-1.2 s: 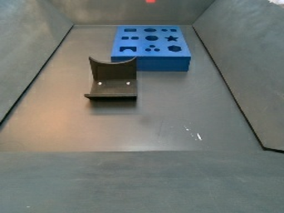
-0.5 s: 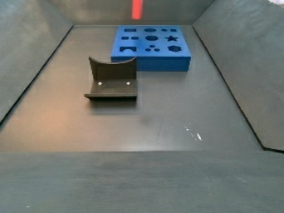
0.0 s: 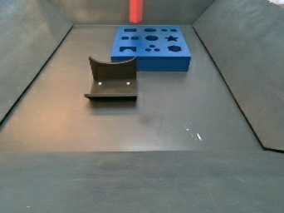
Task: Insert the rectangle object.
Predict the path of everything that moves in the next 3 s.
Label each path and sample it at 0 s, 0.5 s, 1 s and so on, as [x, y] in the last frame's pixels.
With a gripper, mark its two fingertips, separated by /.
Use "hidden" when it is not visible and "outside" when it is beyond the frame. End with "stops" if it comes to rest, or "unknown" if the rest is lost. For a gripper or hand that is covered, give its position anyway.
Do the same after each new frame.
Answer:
red rectangular peg: [136, 11] [136, 13] [136, 14] [133, 15] [131, 15] stops
robot gripper: outside outside outside outside [131, 2]/[131, 0] [132, 9]/[132, 6] [132, 14]/[132, 11]

